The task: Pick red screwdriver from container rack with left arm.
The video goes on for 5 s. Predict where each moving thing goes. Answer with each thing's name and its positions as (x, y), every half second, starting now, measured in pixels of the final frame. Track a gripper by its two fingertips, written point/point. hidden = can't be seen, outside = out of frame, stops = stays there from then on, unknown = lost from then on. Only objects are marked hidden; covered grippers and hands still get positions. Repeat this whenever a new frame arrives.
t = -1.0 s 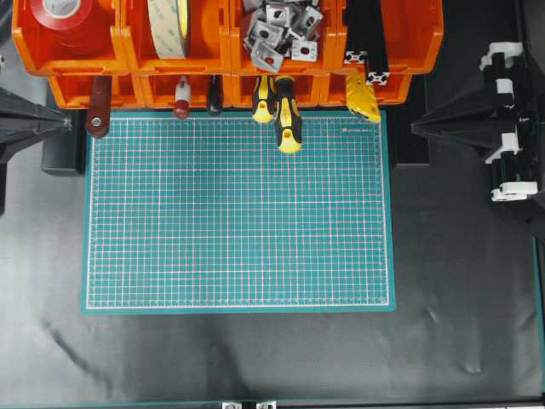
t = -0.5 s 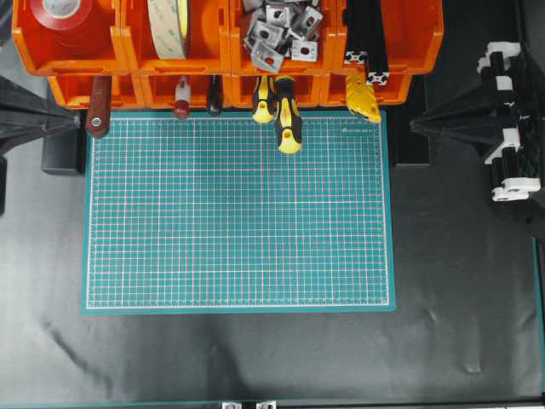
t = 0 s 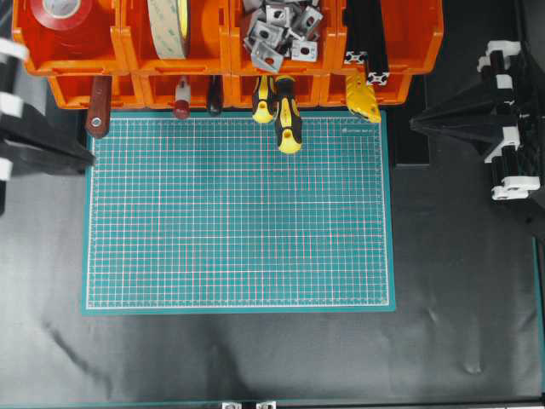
red screwdriver: (183, 72) (183, 72) (183, 72) (183, 72) (183, 72) (183, 72) (183, 72) (185, 70) (190, 118) (196, 177) (210, 227)
robot's left gripper: (93, 152)/(92, 160) (144, 162)/(144, 169) (172, 158)/(172, 164) (189, 135)/(189, 141) (189, 120)/(189, 141) (193, 83)/(194, 142) (187, 79)/(188, 137) (185, 88)/(186, 122) (194, 108)/(194, 131) (156, 177)/(157, 199) (184, 281)/(177, 294)
robot's right gripper: (418, 129)/(417, 118) (418, 128)/(417, 118) (421, 128)/(420, 118) (420, 130)/(419, 120) (427, 130)/(426, 120) (432, 136)/(431, 126) (432, 138)/(431, 128) (432, 139)/(431, 128) (433, 143)/(432, 133) (434, 142)/(433, 132) (442, 141)/(441, 131)

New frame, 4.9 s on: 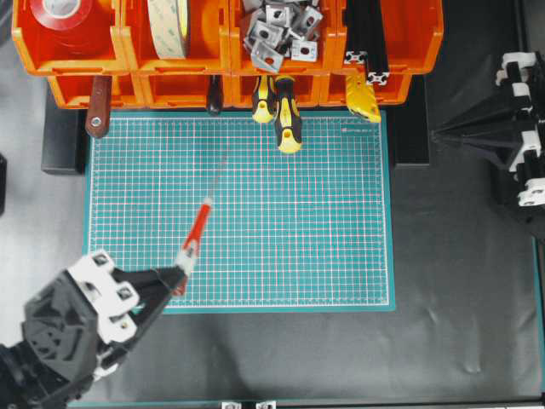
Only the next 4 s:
red screwdriver: (201, 224) (245, 236) (261, 221) (253, 217) (256, 221) (263, 224) stops
robot's left gripper: (177, 273)/(170, 287) (227, 279)/(216, 289) (253, 249)/(242, 260) (244, 245)/(233, 256) (247, 234)/(222, 263) (222, 219)/(207, 272) (148, 180)/(145, 253) (56, 126)/(49, 205) (53, 125)/(47, 203)
robot's right gripper: (439, 141)/(438, 131) (446, 140)/(445, 130) (447, 138)/(446, 129) (450, 136)/(448, 127) stops

